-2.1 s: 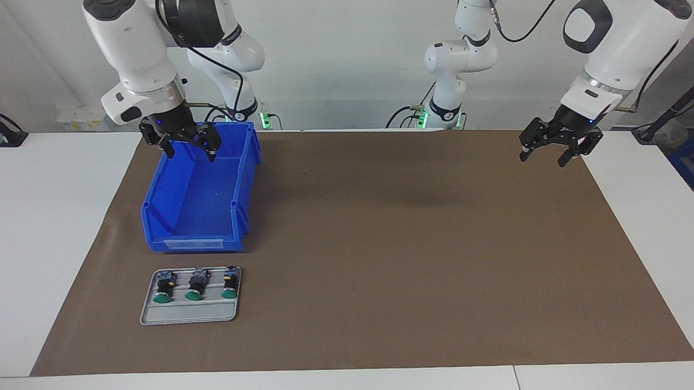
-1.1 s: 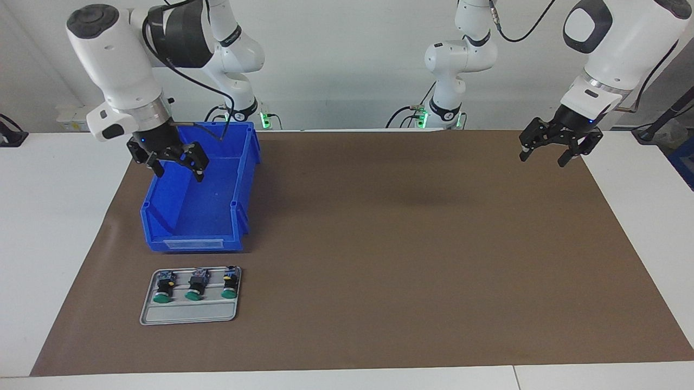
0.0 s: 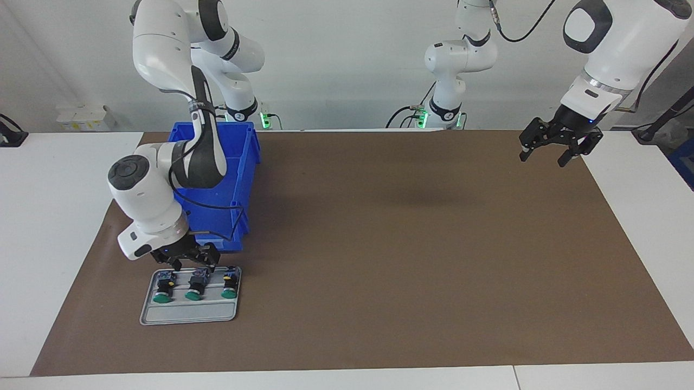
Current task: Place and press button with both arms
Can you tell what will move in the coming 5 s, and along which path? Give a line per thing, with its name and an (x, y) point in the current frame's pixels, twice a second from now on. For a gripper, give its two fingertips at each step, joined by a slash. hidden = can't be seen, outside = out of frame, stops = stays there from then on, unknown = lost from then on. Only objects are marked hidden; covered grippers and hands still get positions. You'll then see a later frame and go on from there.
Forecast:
green push button: (196, 285) (196, 285) (195, 285) (203, 278) (250, 255) (323, 229) (363, 224) (386, 221) (393, 224) stops
robot's right gripper: (180, 269)/(211, 270) (183, 279)/(212, 279) (193, 279)/(210, 279) (188, 274)/(202, 275) (260, 244)/(271, 251) (332, 221)/(338, 230) (372, 221)/(376, 231) (393, 219)/(396, 229) (398, 222)/(401, 231) (396, 219)/(399, 239) (377, 217)/(387, 240)

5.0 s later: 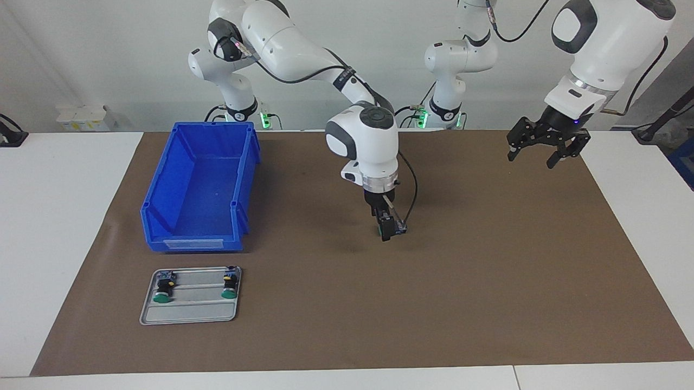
robot's left gripper: (514, 158)/(550, 164) (462, 176)/(498, 188) (422, 206)/(448, 228) (402, 205)/(419, 229) (386, 214)/(399, 239) (385, 216)/(397, 240) (381, 218)/(391, 240) (378, 219)/(387, 240) (378, 224)/(384, 238) stops
robot's right gripper: (376, 217)/(385, 240) (314, 202)/(333, 222) (237, 199)/(266, 212) (186, 171)/(224, 175) (160, 160)/(201, 161) (164, 161)/(204, 162) (165, 161)/(205, 161) (163, 159)/(203, 160) (155, 153)/(196, 155) (164, 150)/(203, 153) (162, 150)/(201, 153)

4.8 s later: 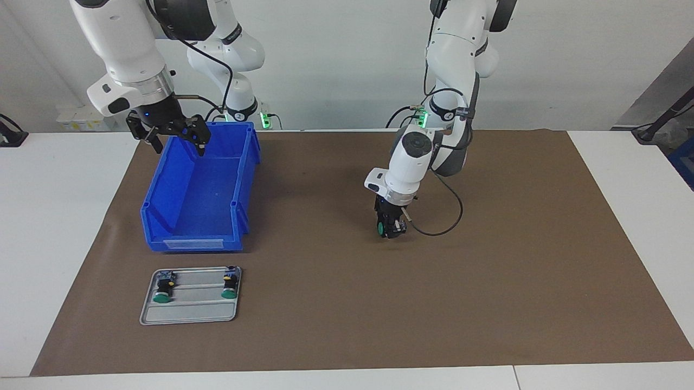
green push button: (391, 227) (394, 227) (402, 237) (415, 243) (437, 240) (451, 236) (442, 230) (427, 227) (409, 223) (402, 221) (398, 220)
robot's left gripper: (379, 227)/(384, 237) (381, 228)/(386, 238) (390, 236)/(396, 246) (403, 241)/(410, 252) (434, 233)/(441, 245) (441, 231)/(447, 244) (432, 226)/(439, 238) (418, 223)/(425, 235) (398, 219)/(405, 230) (391, 214)/(397, 225) (391, 214)/(396, 225)

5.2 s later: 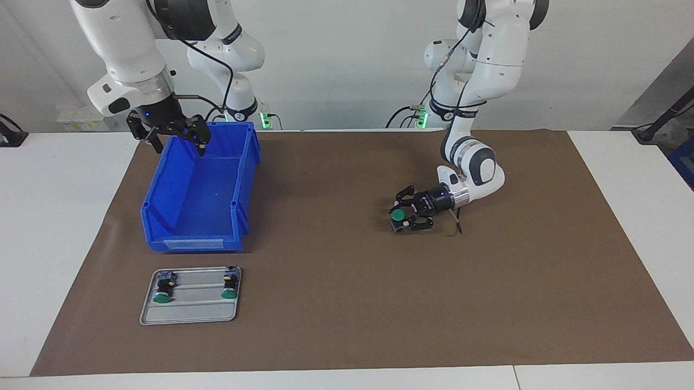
robot's left gripper: (390, 214)/(396, 225) (390, 214)/(395, 225) (389, 213)/(396, 226) (389, 210)/(399, 228) (390, 206)/(403, 230) (395, 206)/(409, 232) (423, 212)/(438, 237) (460, 234)/(483, 257) (493, 231)/(519, 257) (491, 204)/(521, 227) (460, 187)/(493, 200)

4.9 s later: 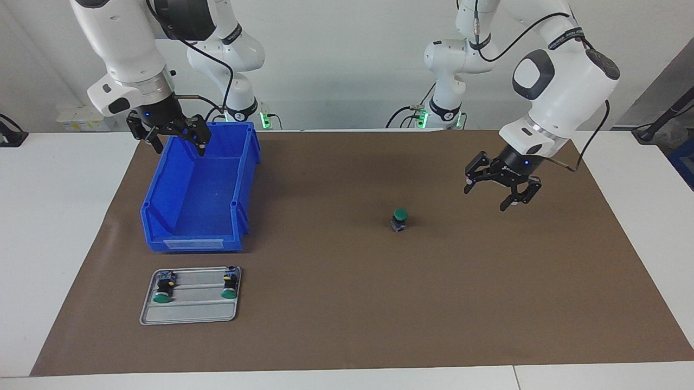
robot's left gripper: (469, 192)/(502, 208) (450, 169)/(480, 180) (453, 162)/(483, 166) (448, 170)/(454, 170) (422, 194)/(422, 194) (413, 206)/(413, 206) (404, 213)/(404, 213) (401, 215)/(401, 215) (400, 216)/(400, 216) (400, 217)/(400, 217) (408, 211)/(408, 211)
robot's right gripper: (162, 150)/(201, 153) (162, 150)/(201, 153) (162, 150)/(201, 153) (162, 150)/(201, 153) (162, 150)/(201, 153) (162, 150)/(201, 153) (164, 150)/(203, 153) (162, 150)/(201, 153) (163, 150)/(202, 153) (167, 150)/(206, 152) (184, 148)/(223, 151)

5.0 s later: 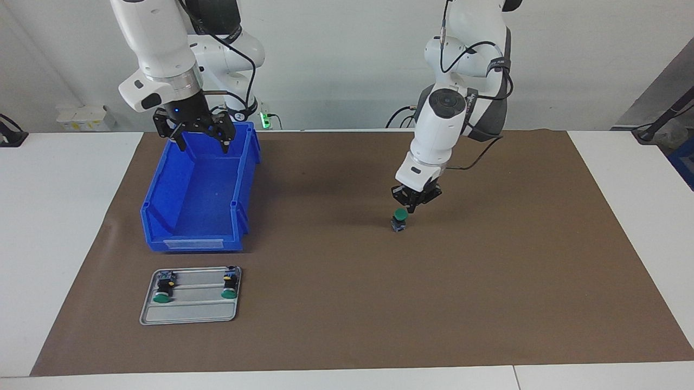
green push button: (399, 220) (399, 220) (399, 220) (399, 220) (399, 220) (399, 220) (399, 220) (398, 220) (369, 220) (335, 217) (275, 198)
robot's left gripper: (409, 211)/(409, 211) (471, 212)/(472, 212) (519, 190)/(519, 190) (510, 176)/(536, 176) (507, 167)/(544, 167) (503, 169)/(539, 169) (504, 168)/(541, 168) (504, 169)/(540, 168) (504, 169)/(540, 168) (507, 168)/(543, 167) (514, 168)/(549, 167)
robot's right gripper: (185, 148)/(224, 150) (233, 148)/(272, 149) (296, 163)/(331, 165) (344, 185)/(378, 189) (375, 199)/(406, 201) (385, 217)/(414, 218) (388, 220)/(413, 220) (395, 220)/(408, 220) (389, 223)/(402, 223) (329, 216)/(344, 216) (261, 195)/(277, 194)

